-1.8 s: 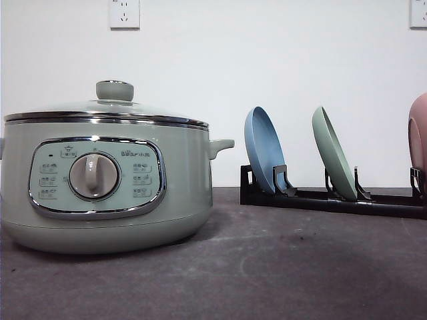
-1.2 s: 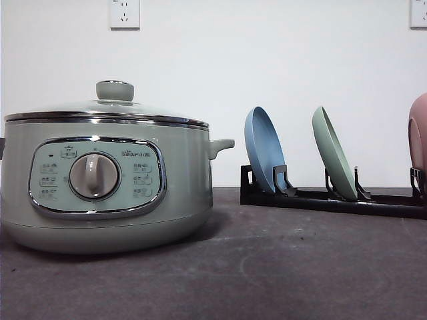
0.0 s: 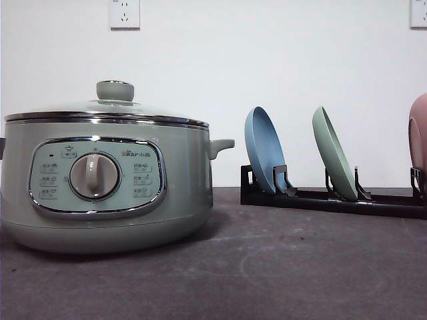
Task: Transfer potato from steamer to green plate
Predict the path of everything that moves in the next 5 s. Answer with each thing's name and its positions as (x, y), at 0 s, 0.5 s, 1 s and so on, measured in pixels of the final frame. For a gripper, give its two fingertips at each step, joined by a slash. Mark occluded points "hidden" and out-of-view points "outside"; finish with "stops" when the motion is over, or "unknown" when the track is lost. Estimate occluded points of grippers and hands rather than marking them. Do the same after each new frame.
green plate: (334, 153) (334, 153) (334, 153) (334, 153) (334, 153) (334, 153) (331, 143) (325, 96) (347, 43) (361, 71) (347, 153)
right gripper: outside outside (321, 6)/(364, 34) (307, 71)/(344, 91) (304, 113)/(333, 125) (308, 115)/(326, 120) (308, 107)/(318, 107) (302, 57)/(308, 55) outside outside outside

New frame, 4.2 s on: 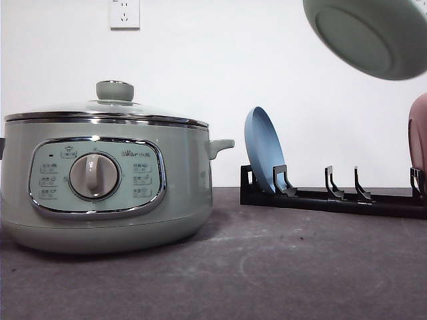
green plate: (369, 27) (355, 109) (341, 192) (331, 253) (333, 259) stops
left gripper: outside outside outside outside outside outside outside outside (51, 21)/(97, 15) (90, 89)/(142, 77) (91, 103)/(139, 94)
right gripper: outside outside outside (299, 270)/(305, 255) (268, 214)/(290, 193) outside outside outside outside outside outside

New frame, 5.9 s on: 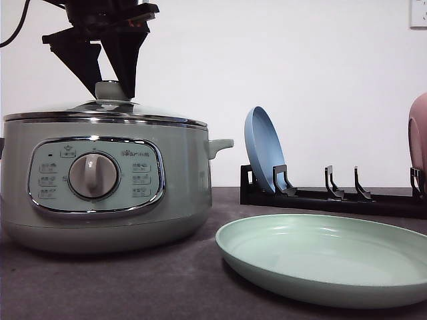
glass steamer lid: (107, 110) (73, 83) (40, 55) (7, 28) (4, 30) (2, 32) (1, 32) (1, 32) (1, 32) (4, 30) (9, 25)
right gripper: outside outside outside outside outside (99, 83)/(154, 108) (96, 131)/(155, 145) (98, 152)/(150, 160) (103, 148)/(142, 152) (105, 145)/(137, 148) outside

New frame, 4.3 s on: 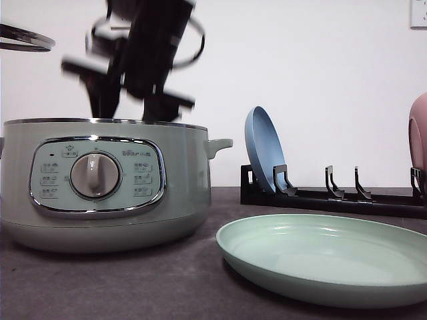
glass steamer lid: (1, 32) (7, 27) (12, 22) (33, 17) (50, 14) (63, 25) (81, 58) (99, 90) (105, 105) (105, 107) (106, 110)
orange-brown potato: hidden hidden (312, 0) (341, 99) (336, 211) (333, 241) (331, 240) stops
left gripper: outside outside outside outside outside outside outside (97, 89)/(129, 87) (97, 94)/(132, 91) (97, 97)/(136, 93) (96, 100)/(139, 95)
right gripper: (105, 145)/(137, 148) outside outside (302, 103)/(350, 92) (297, 211)/(341, 197) (296, 215)/(339, 204) (303, 152)/(349, 152) (310, 89)/(359, 100) (313, 67)/(363, 83) stops

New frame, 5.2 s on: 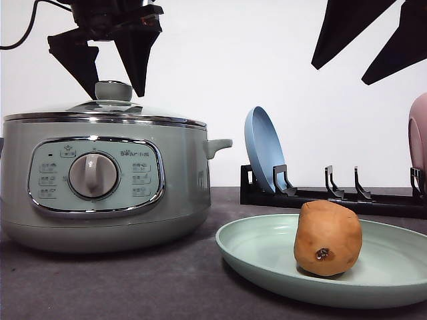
left gripper: (96, 101)/(141, 96) (89, 41)/(132, 24) outside outside outside outside outside outside outside outside outside
right gripper: (315, 67)/(366, 83) (315, 62)/(363, 90) (319, 44)/(362, 93) (330, 51)/(362, 91) (344, 71)/(351, 75) stops

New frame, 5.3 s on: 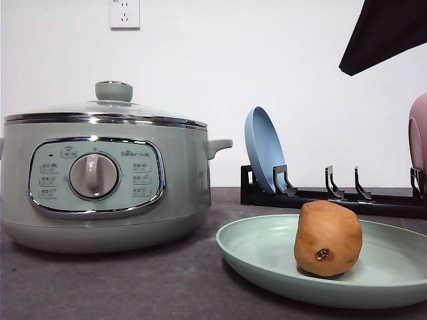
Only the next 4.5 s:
right gripper: (341, 69)/(349, 74) (352, 52)/(360, 57) outside outside outside outside outside outside outside outside

